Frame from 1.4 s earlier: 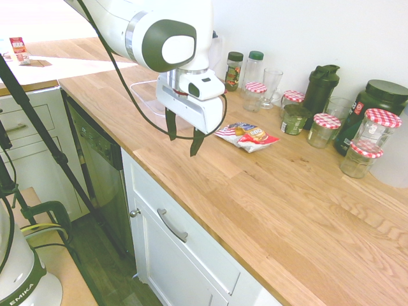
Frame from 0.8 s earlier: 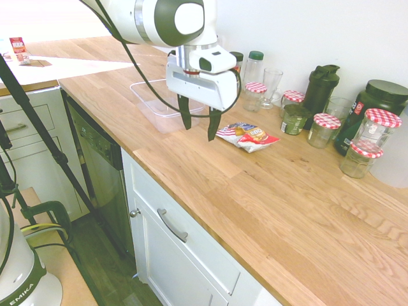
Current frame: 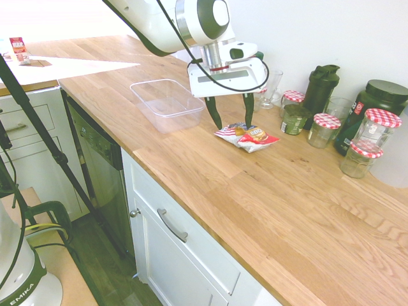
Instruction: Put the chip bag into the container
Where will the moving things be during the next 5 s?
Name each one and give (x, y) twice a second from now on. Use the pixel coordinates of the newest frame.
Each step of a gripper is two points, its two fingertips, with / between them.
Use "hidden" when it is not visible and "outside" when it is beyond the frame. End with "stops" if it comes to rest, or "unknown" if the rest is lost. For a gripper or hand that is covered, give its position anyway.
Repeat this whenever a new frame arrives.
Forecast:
barbecue chip bag: (247, 136) (247, 136) (247, 137) (247, 137) (249, 136) (249, 132) (240, 111) (218, 84) (180, 67) (158, 74) (151, 93)
gripper: (248, 126)/(221, 127) (253, 132)/(226, 133) (258, 135)/(231, 135) (250, 134)/(235, 135) (244, 133)/(241, 133) (249, 123)/(249, 123) (245, 95)/(245, 95) (216, 61)/(216, 61) (177, 46)/(177, 46) (155, 55)/(155, 55) (150, 76)/(150, 76)

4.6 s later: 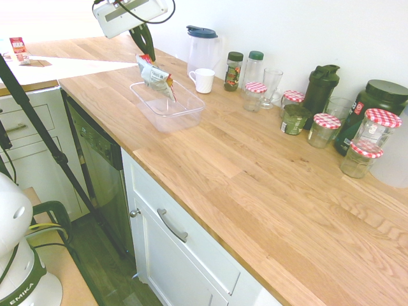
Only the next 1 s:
barbecue chip bag: (156, 76) (151, 96) (153, 96)
gripper: (153, 59)/(153, 59) (149, 77)/(149, 77) (153, 77)/(149, 79)

